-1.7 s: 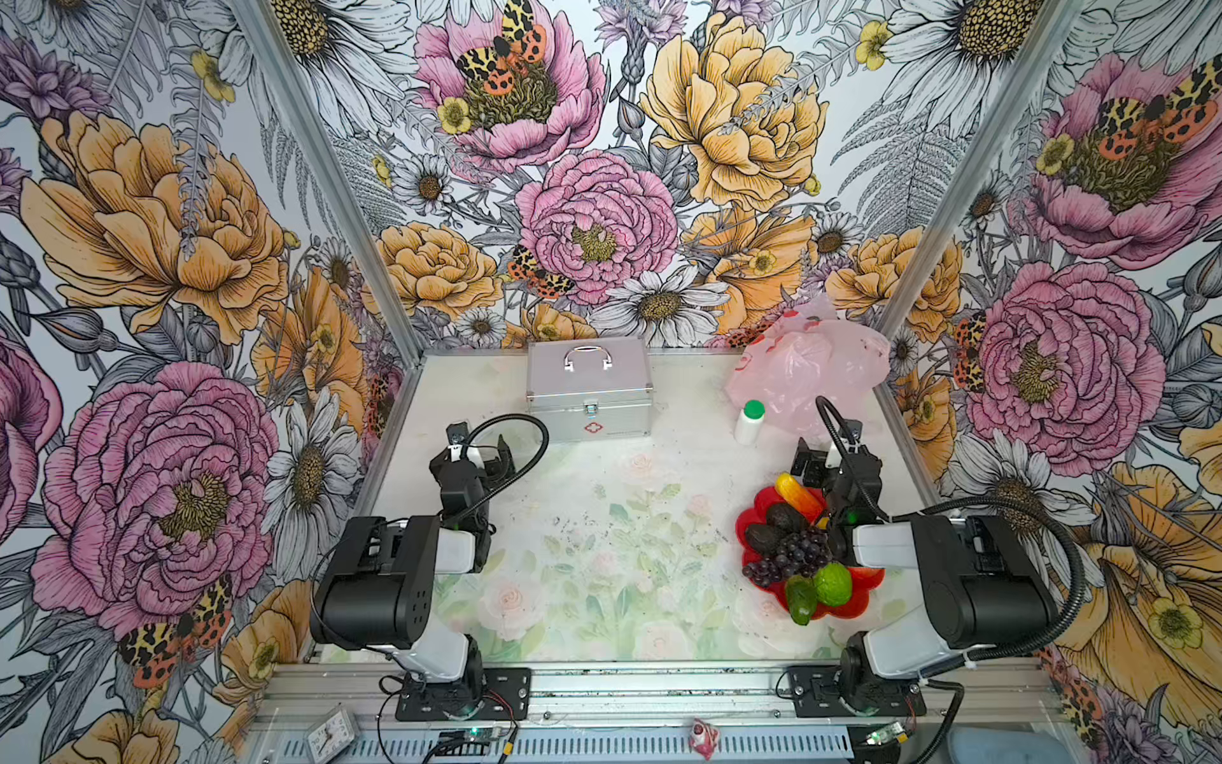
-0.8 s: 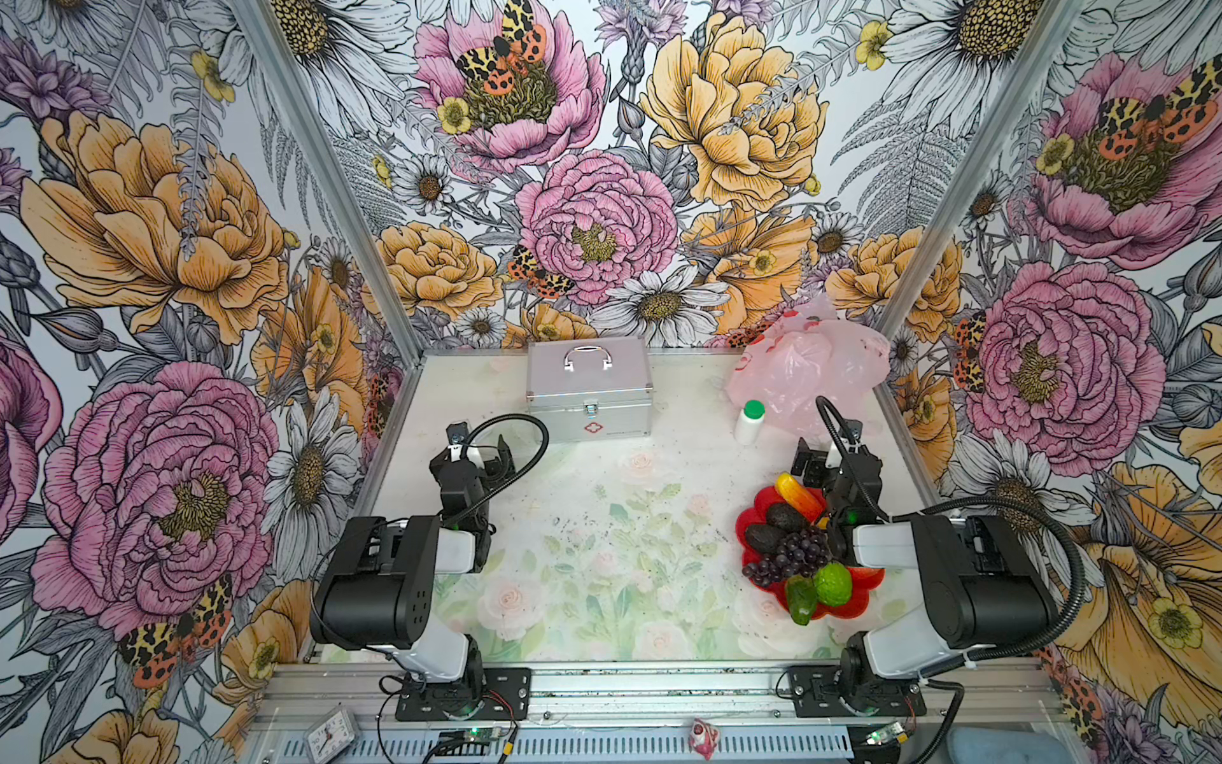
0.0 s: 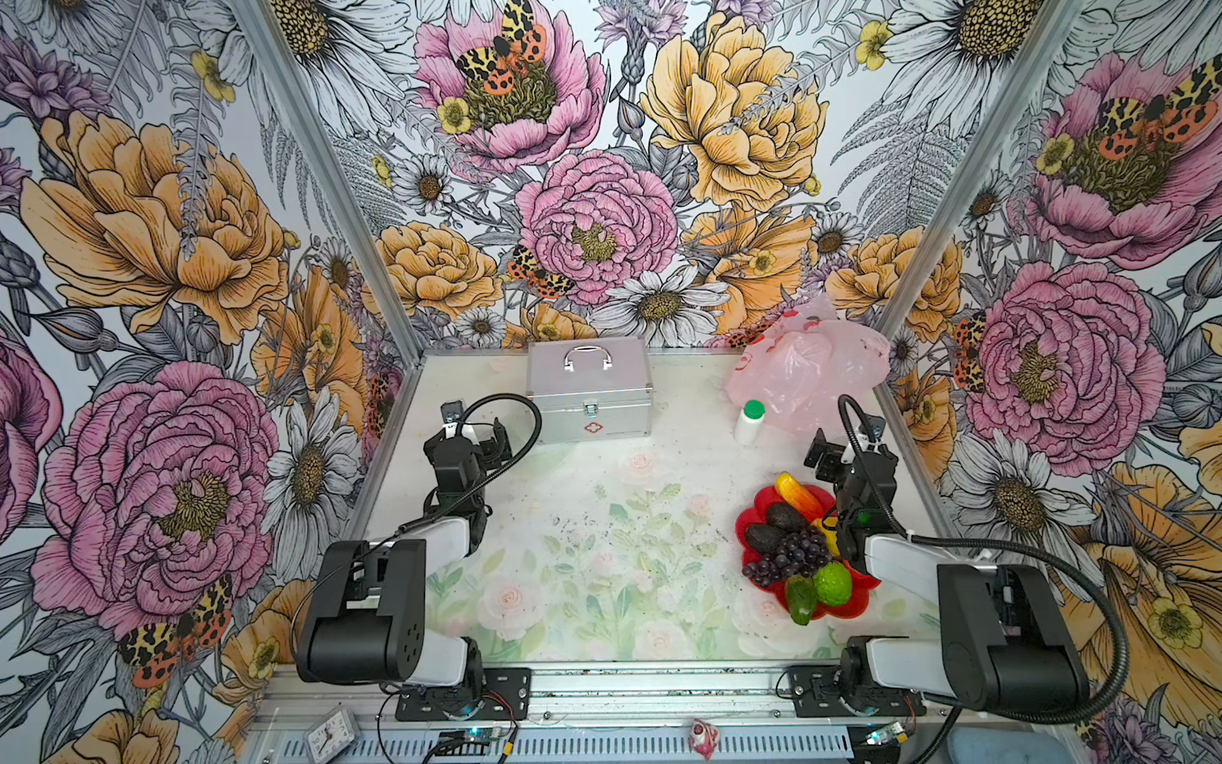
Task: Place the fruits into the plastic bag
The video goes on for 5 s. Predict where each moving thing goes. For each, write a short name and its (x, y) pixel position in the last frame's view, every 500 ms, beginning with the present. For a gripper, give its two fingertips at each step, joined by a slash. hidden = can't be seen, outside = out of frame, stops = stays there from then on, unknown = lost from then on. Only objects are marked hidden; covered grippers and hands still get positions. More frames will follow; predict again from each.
red flower-shaped plate: (810, 552) (810, 552) (810, 552) (810, 552) (810, 552) (810, 550) (811, 551) (810, 552) (798, 552) (764, 548) (723, 544)
orange-red mango: (798, 497) (798, 497) (798, 497) (798, 497) (798, 497) (795, 494) (796, 494) (797, 494) (788, 493) (754, 492) (700, 493)
yellow lemon: (833, 535) (833, 535) (833, 535) (833, 534) (833, 533) (826, 528) (827, 530) (827, 533) (819, 535) (786, 530) (739, 519)
orange peach: (863, 563) (863, 562) (863, 560) (861, 557) (860, 554) (850, 554) (849, 558) (848, 562) (835, 566) (802, 559) (762, 541)
round green lime: (833, 584) (833, 584) (833, 584) (833, 584) (833, 584) (833, 586) (833, 586) (832, 586) (817, 587) (785, 583) (755, 571)
green avocado: (800, 598) (800, 598) (800, 598) (800, 598) (800, 598) (798, 598) (799, 598) (797, 597) (780, 595) (750, 593) (727, 594)
purple grapes: (791, 558) (791, 558) (791, 558) (791, 558) (791, 558) (789, 556) (790, 556) (788, 556) (774, 555) (742, 553) (708, 556)
robot's left gripper: (449, 429)/(498, 420) (460, 419)/(508, 404) (539, 438)/(581, 426) (601, 456)/(643, 451) (606, 461)/(647, 457) (606, 461)/(648, 458) (606, 461)/(648, 458) (606, 462)/(647, 458) (606, 462)/(647, 458) (603, 468)/(644, 464) (581, 472)/(622, 466)
robot's right gripper: (822, 431)/(872, 444) (875, 420)/(917, 456) (857, 464)/(889, 509) (864, 512)/(895, 563) (853, 503)/(879, 552) (842, 493)/(866, 541) (853, 493)/(881, 541) (860, 507)/(888, 554) (838, 509)/(859, 557) (795, 490)/(817, 535) (743, 465)/(766, 506)

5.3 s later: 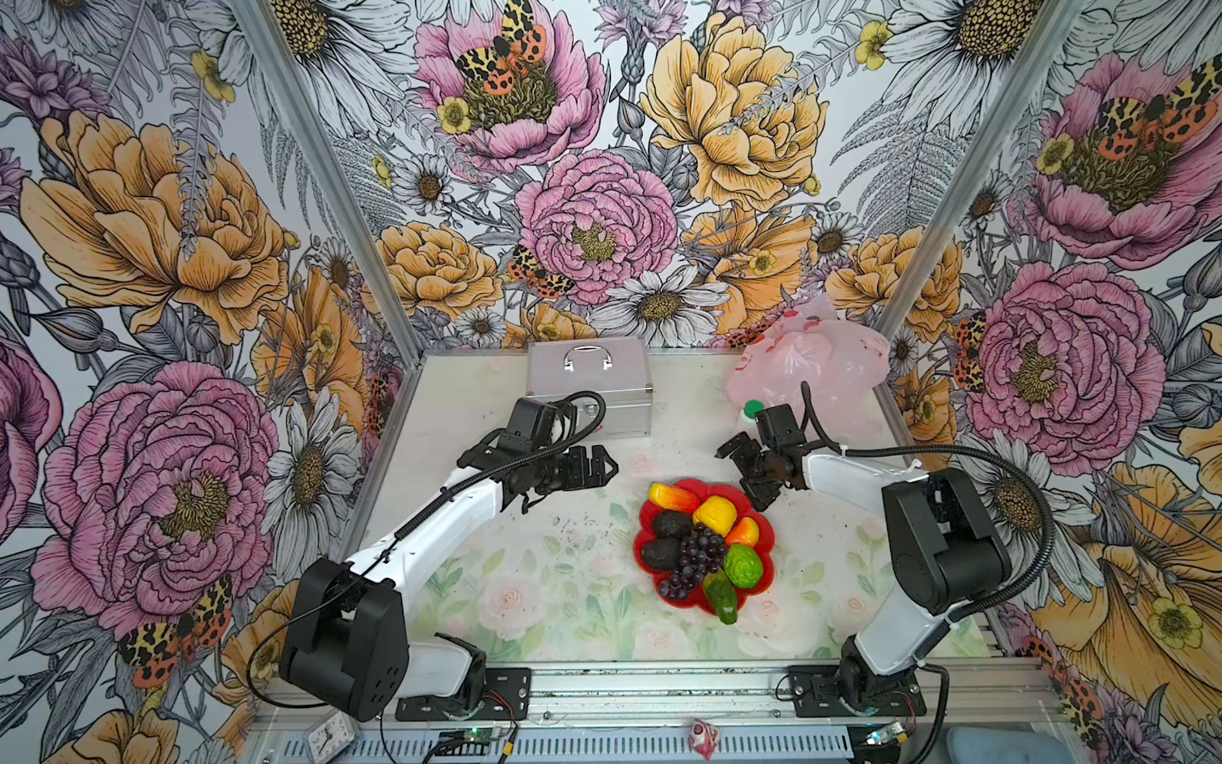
pink plastic bag: (810, 372) (810, 372) (810, 372) (810, 372) (811, 374) (768, 352) (664, 383) (610, 438) (603, 444) stops
robot's left gripper: (575, 476)/(616, 469) (571, 474)/(613, 466) (623, 424)/(664, 419) (619, 427)/(657, 419) (593, 436)/(632, 425) (565, 437)/(604, 425) (526, 453)/(564, 434) (499, 468)/(536, 440) (481, 463)/(515, 431) (490, 458)/(521, 426) (493, 456)/(523, 424)
robot's right gripper: (718, 456)/(742, 495) (736, 453)/(762, 491) (789, 391)/(822, 427) (778, 344)/(822, 363) (802, 354)/(804, 354) (761, 256)/(762, 257) (683, 295)/(684, 296) (687, 440)/(716, 448) (633, 366)/(674, 377) (608, 363)/(643, 370) (616, 371)/(639, 374)

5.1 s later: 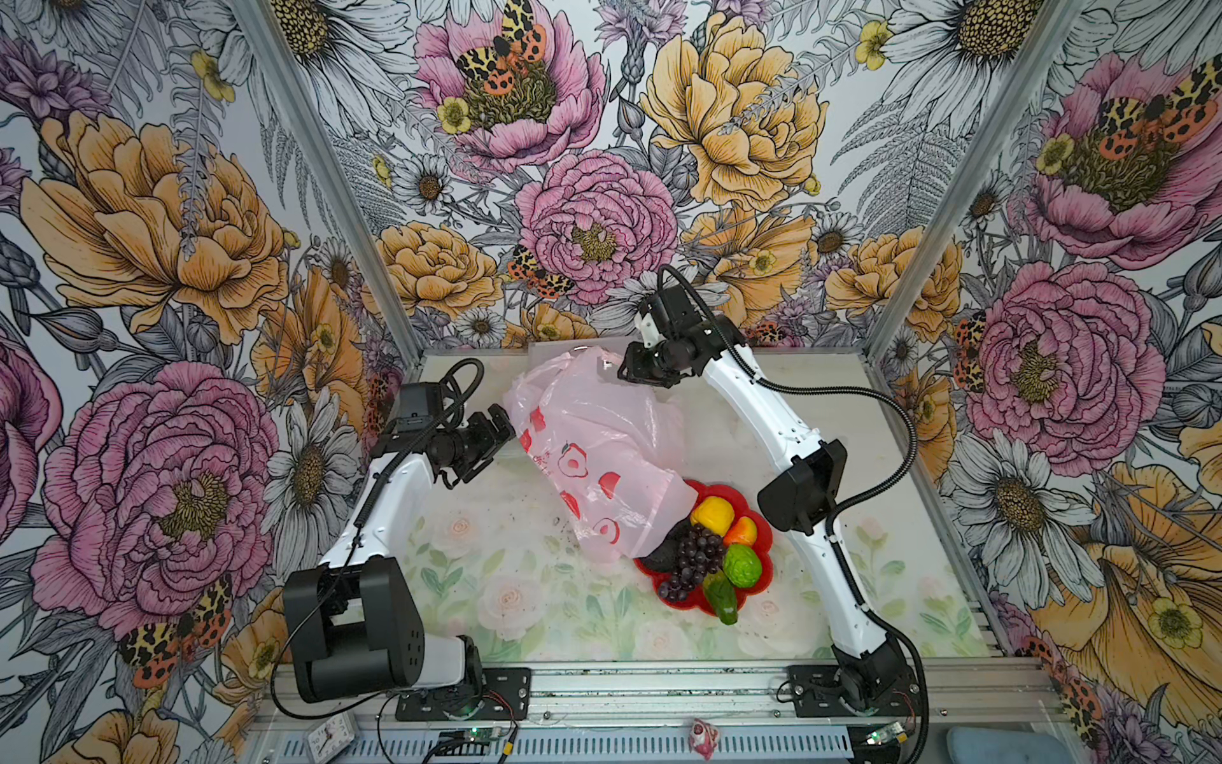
pink plastic bag: (600, 445) (609, 406) (640, 408) (664, 439) (668, 445) (673, 445) (673, 448) (672, 447) (672, 435) (684, 459) (680, 444)
robot's left gripper: (492, 456)/(522, 424) (477, 446)/(508, 413) (472, 423)/(501, 391) (516, 396)/(556, 382) (539, 442)/(580, 437) (535, 459)/(573, 458) (546, 443)/(576, 442) (559, 434)/(560, 434) (578, 397)/(579, 397) (603, 402)/(604, 402) (600, 408)/(602, 408)
robot's right gripper: (623, 373)/(637, 375) (634, 311)/(635, 311) (642, 353)/(643, 352) (640, 373)/(641, 371) (637, 370)/(637, 369) (638, 372)/(638, 370) (639, 381)/(639, 380) (665, 400)/(691, 343) (739, 396)/(782, 410) (726, 494)/(779, 522) (747, 524)/(752, 526)

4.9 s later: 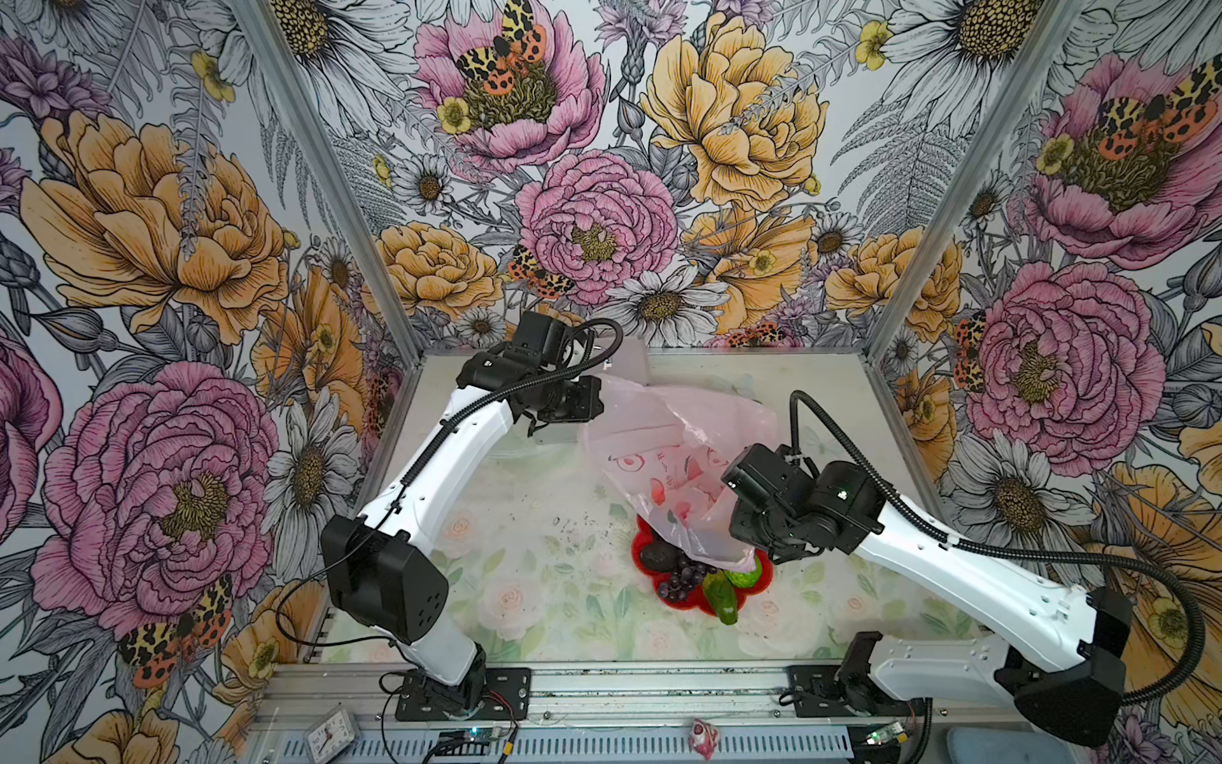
pink plastic bag: (684, 460) (660, 335) (622, 294) (564, 374) (507, 410) (534, 421) (553, 378) (536, 388) (519, 397) (500, 440) (503, 467)
robot's left gripper: (601, 409)/(603, 409) (569, 352)/(570, 352) (549, 258)/(551, 258) (453, 438)/(455, 437) (388, 419)/(390, 418) (430, 460)/(432, 459) (462, 262)/(464, 261) (465, 469)/(467, 468) (427, 441)/(429, 441) (418, 464)/(420, 463) (450, 507)/(451, 506)
robot's right gripper: (738, 523)/(757, 531) (763, 369)/(764, 370) (732, 254)/(733, 254) (664, 393)/(664, 393) (615, 303)/(616, 303) (627, 355)/(628, 355) (652, 205)/(653, 205) (621, 363)/(622, 363) (617, 314)/(618, 314) (581, 344)/(582, 344) (582, 373)/(582, 373)

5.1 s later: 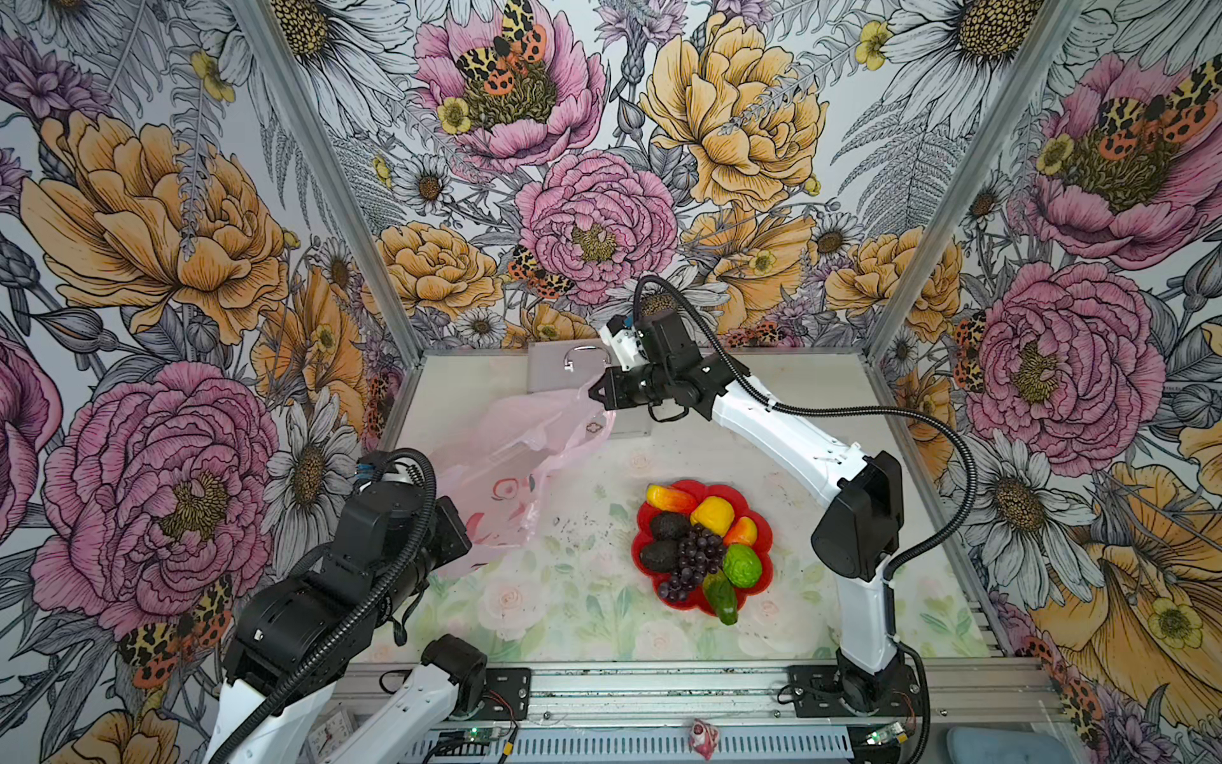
pink plastic bag: (504, 472) (499, 498) (471, 503) (488, 490) (516, 481) (527, 479) stops
orange-red mango: (672, 500) (672, 500) (672, 500) (672, 500) (672, 500) (672, 500) (672, 500) (672, 500) (673, 500) (676, 497) (683, 463)
robot's left gripper: (455, 511)/(457, 510) (448, 512)/(450, 511) (420, 515)/(422, 514) (488, 534)/(490, 534) (523, 522)/(524, 521) (553, 504)/(554, 503) (566, 507)/(567, 506) stops
robot's right gripper: (590, 395)/(591, 395) (565, 382)/(566, 382) (535, 405)/(536, 405) (585, 417)/(586, 417) (608, 414)/(650, 412) (702, 416)/(742, 426) (665, 498)/(702, 484) (652, 501)/(682, 478) (647, 505)/(671, 482) (653, 493)/(664, 482) (655, 456)/(668, 446)

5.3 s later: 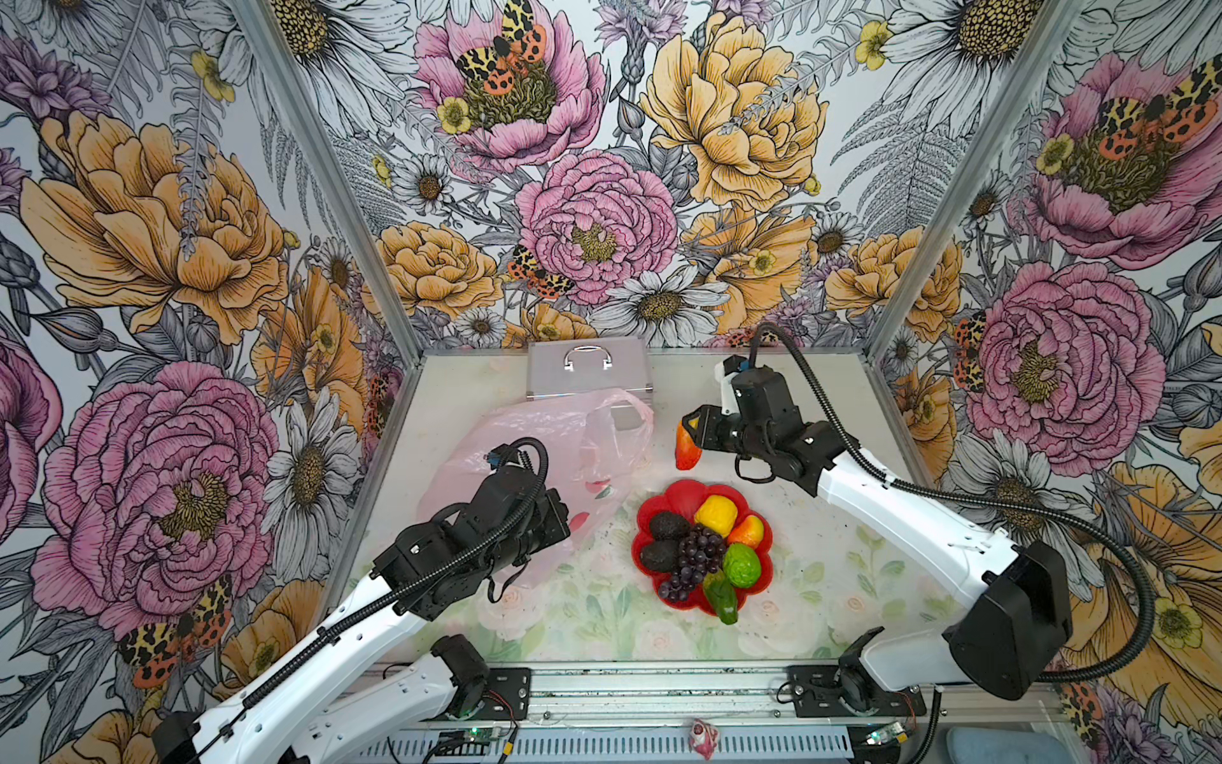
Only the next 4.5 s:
orange-red mango: (687, 443) (622, 458) (575, 474) hidden hidden hidden hidden hidden hidden hidden
robot's right gripper: (683, 422)/(697, 425) (628, 439)/(636, 449) (575, 455)/(581, 467) (539, 461)/(556, 482) (570, 445)/(591, 463) (654, 432)/(679, 442) (706, 515)/(737, 515) (722, 562)/(756, 556) (717, 605)/(748, 596) (711, 611)/(739, 602)

